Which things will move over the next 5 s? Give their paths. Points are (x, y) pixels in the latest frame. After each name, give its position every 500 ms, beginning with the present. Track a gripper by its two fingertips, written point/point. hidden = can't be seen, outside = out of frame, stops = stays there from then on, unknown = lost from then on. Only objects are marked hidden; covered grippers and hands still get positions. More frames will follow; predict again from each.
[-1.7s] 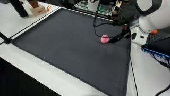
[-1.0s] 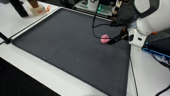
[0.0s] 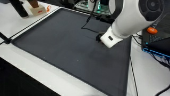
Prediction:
gripper: (99, 41)/(110, 42) (95, 40)/(106, 44) (96, 38)/(105, 44) (97, 37)/(102, 45) (98, 33)/(101, 41) (98, 33)/(99, 40) (99, 31)/(98, 38) (101, 30)/(99, 36) (101, 31)/(99, 36) (101, 31)/(98, 36) (103, 30)/(102, 35)

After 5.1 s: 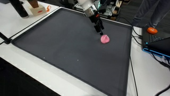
gripper: (103, 29)/(102, 35) (104, 28)/(107, 33) (104, 29)/(111, 34) (103, 29)/(113, 34) (103, 29)/(113, 34) (103, 31)/(114, 34) (100, 35)/(111, 36) (102, 38)/(109, 39) (105, 40)/(106, 40) stops

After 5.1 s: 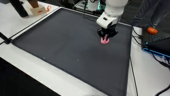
gripper: (103, 40)/(106, 40) (100, 37)/(110, 38) (99, 33)/(111, 34) (103, 38)/(114, 36) (107, 42)/(115, 39) (109, 44)/(116, 39) (109, 45)/(116, 40) (107, 46)/(115, 41) (103, 44)/(114, 42) (98, 43)/(110, 44) (96, 43)/(109, 47)

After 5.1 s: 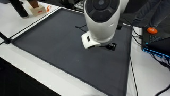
gripper: (96, 44)/(108, 49) (96, 42)/(106, 49) (94, 36)/(99, 44) (95, 32)/(98, 39) (95, 31)/(97, 37) (97, 30)/(97, 36) (97, 29)/(97, 35) (98, 28)/(98, 35) (102, 26)/(102, 32) (104, 22)/(105, 29) (106, 19)/(108, 26)

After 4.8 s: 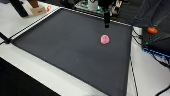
gripper: (105, 20)/(107, 27) (106, 19)/(108, 26) (106, 25)/(106, 33) (107, 30)/(108, 38) (106, 34)/(106, 40) (106, 37)/(105, 41) (105, 39)/(105, 39) (105, 39)/(105, 39) (105, 38)/(105, 40) (106, 34)/(105, 40) (104, 29)/(104, 38)

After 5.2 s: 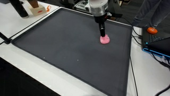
gripper: (102, 27)/(103, 36) (99, 29)/(104, 38) (99, 37)/(107, 44) (101, 39)/(112, 44) (104, 40)/(115, 42) (106, 41)/(117, 41) (109, 41)/(118, 39) (109, 41)/(117, 38) (109, 42)/(116, 38) (108, 43)/(115, 39) (104, 41)/(113, 40)

